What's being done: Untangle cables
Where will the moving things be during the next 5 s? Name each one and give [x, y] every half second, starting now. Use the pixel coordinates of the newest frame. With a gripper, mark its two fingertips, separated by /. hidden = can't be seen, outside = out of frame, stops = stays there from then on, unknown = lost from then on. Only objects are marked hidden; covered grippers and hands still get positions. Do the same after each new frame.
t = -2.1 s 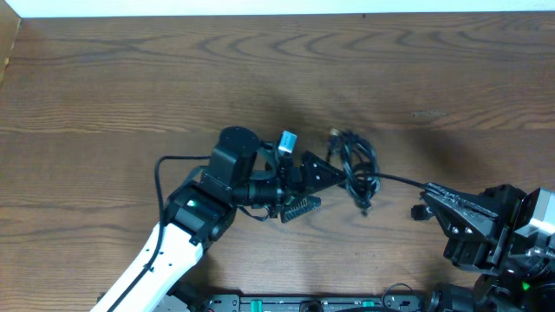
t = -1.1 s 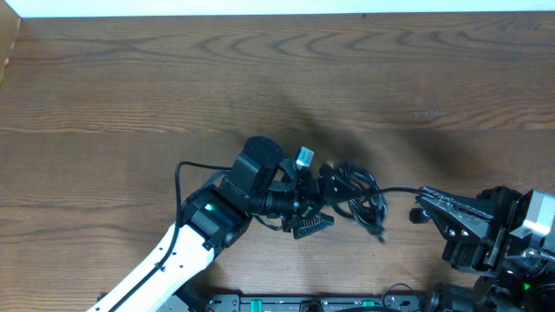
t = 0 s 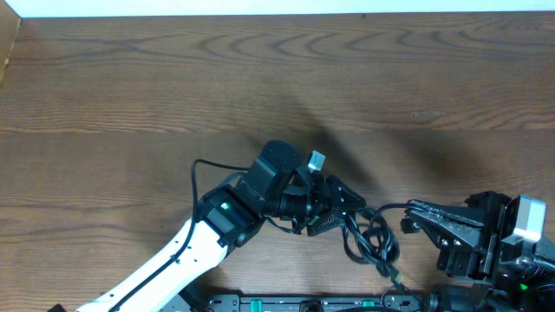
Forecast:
black cable bundle: [373, 238] [358, 236] [349, 218] [332, 187] [340, 159] [349, 166] [349, 181] [348, 186] [350, 179] [351, 176] [353, 173]
robot's left gripper: [349, 219]/[366, 205] [357, 218]/[366, 211] [346, 198]/[348, 196] [327, 162]/[329, 162] [340, 137]/[342, 138] [355, 150]/[356, 152] [357, 170]/[357, 173] [356, 175]/[356, 178] [358, 161]/[358, 164] [348, 144]/[349, 147] [350, 152]/[351, 155]
robot's right gripper: [408, 207]/[408, 207] [407, 207]/[407, 207] [403, 201]/[403, 201] [389, 187]/[393, 172] [383, 194]/[391, 172] [383, 187]/[395, 167] [378, 202]/[389, 174] [374, 238]/[378, 195] [374, 242]/[377, 199] [373, 237]/[379, 193] [373, 238]/[379, 192]

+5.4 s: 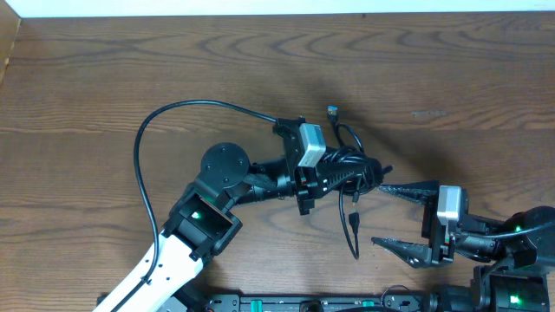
black cable bundle: [354, 172] [341, 185] [328, 198] [322, 192] [337, 166] [358, 157] [370, 159] [381, 165] [382, 164] [379, 159] [378, 158]
robot's left gripper: [363, 161]/[364, 165] [363, 175]/[364, 179] [330, 201]/[329, 206] [329, 206]/[328, 210] [341, 143]/[342, 147] [369, 154]/[370, 158] [385, 156]/[387, 160] [390, 157]/[392, 161] [396, 159]/[399, 163] [388, 146]/[391, 149] [388, 144]/[391, 147]
robot's right gripper: [373, 237]/[380, 192] [373, 234]/[381, 190] [373, 237]/[380, 191] [374, 252]/[376, 203] [374, 248]/[377, 199] [374, 215]/[388, 175] [376, 208]/[388, 178] [385, 184]/[394, 169] [388, 179]/[398, 165] stops

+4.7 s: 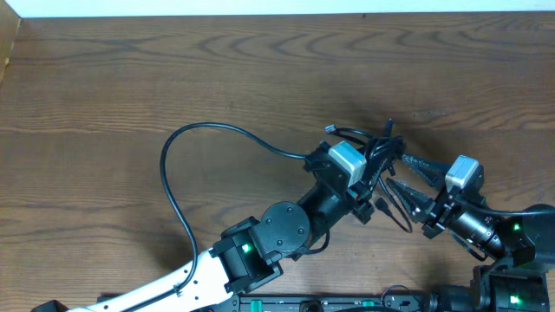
black cable bundle: [378, 158] [378, 158] [379, 158] [357, 150] [303, 137] [282, 136] [334, 148] [367, 156] [395, 163] [375, 151] [322, 120]
robot's left gripper: [388, 145]/[391, 147] [388, 143]/[391, 145] [387, 142]/[390, 145] [359, 129]/[362, 130] [294, 117]/[297, 118] [284, 120]/[288, 122] [346, 138]/[349, 142] [371, 151]/[374, 155] [404, 157]/[406, 162] [397, 144]/[399, 149] [318, 98]/[322, 100]
robot's right gripper: [387, 179]/[401, 161] [388, 178]/[400, 162] [395, 169]/[395, 169] [393, 171]/[393, 171] [391, 174]/[391, 174] [380, 198]/[399, 160] [379, 204]/[395, 165] [379, 202]/[393, 169] [385, 187]/[388, 182] [386, 185]/[386, 185] [381, 214]/[381, 214]

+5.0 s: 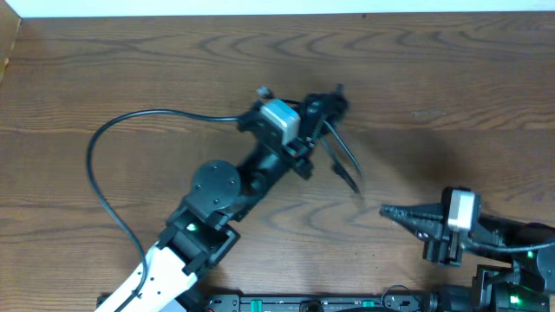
black cable bundle: [323, 120] [310, 129] [331, 148] [378, 161] [385, 156] [379, 149] [341, 129] [328, 132] [316, 143] [323, 154] [329, 165]
robot's left gripper: [324, 100]/[327, 102] [311, 110]/[314, 113] [335, 140]/[337, 144] [385, 152]/[387, 157] [389, 145]/[390, 149] [383, 132]/[385, 136] [329, 102]/[332, 104] [306, 107]/[308, 109] [290, 121]/[293, 123] [288, 124]/[290, 126] [328, 138]/[330, 141]
robot's right gripper: [381, 211]/[381, 211] [379, 230]/[382, 206] [377, 217]/[390, 172] [383, 190]/[385, 184] [380, 191]/[386, 173] [382, 186]/[382, 186] [382, 193]/[382, 193] [381, 194]/[381, 194] [388, 189]/[391, 179] [383, 213]/[398, 158] [386, 191]/[406, 147]

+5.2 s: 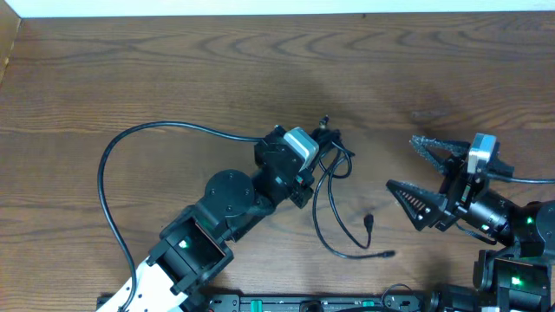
black cable bundle: [332, 170] [311, 155] [298, 148] [294, 146] [296, 147] [301, 149] [307, 152] [310, 165] [311, 185] [315, 200] [320, 197]
robot's left gripper: [324, 133]/[327, 136] [298, 119]/[301, 120] [284, 114]/[287, 115] [271, 115]/[274, 115] [283, 121]/[286, 121] [293, 126]/[296, 126] [301, 140]/[304, 141] [293, 146]/[296, 147] [292, 160]/[295, 162] [331, 190]/[332, 194] [336, 191]/[337, 195]
robot's right gripper: [390, 181]/[410, 143] [402, 138]/[412, 109] [403, 93]/[424, 93] [326, 143]/[356, 106] [305, 146]/[333, 106] [320, 131]/[357, 100] [348, 117]/[393, 93] [348, 170]/[379, 136] [324, 192]/[339, 148] [321, 207]/[329, 159] [321, 199]/[321, 192]

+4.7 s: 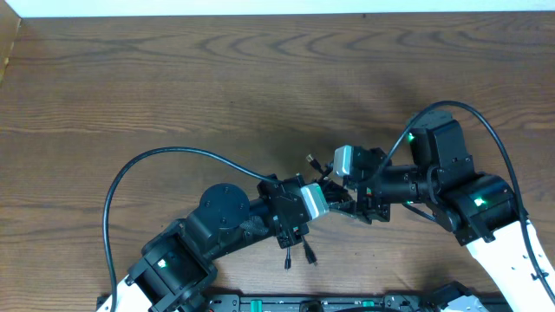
black cable bundle: [319, 199] [321, 195] [322, 179] [320, 161] [316, 156] [314, 159] [313, 160] [314, 160] [318, 154] [321, 153] [322, 153]
robot's left gripper: [334, 191]/[336, 195] [334, 187]/[336, 191] [292, 152]/[329, 193] [263, 161]/[303, 177] [268, 157]/[300, 170] [283, 151]/[306, 161] [298, 155]/[300, 156] [299, 154]/[301, 155] [303, 144]/[304, 145] [307, 136]/[307, 136] [305, 130]/[306, 130]
robot's right gripper: [323, 205]/[326, 171] [321, 196]/[321, 194] [329, 171]/[329, 170] [326, 159]/[327, 158] [319, 152]/[320, 151] [316, 162]/[316, 161] [317, 161]/[317, 160] [317, 163]/[317, 159] [320, 161]/[321, 159] [325, 158]/[326, 157] [326, 158]/[326, 157]

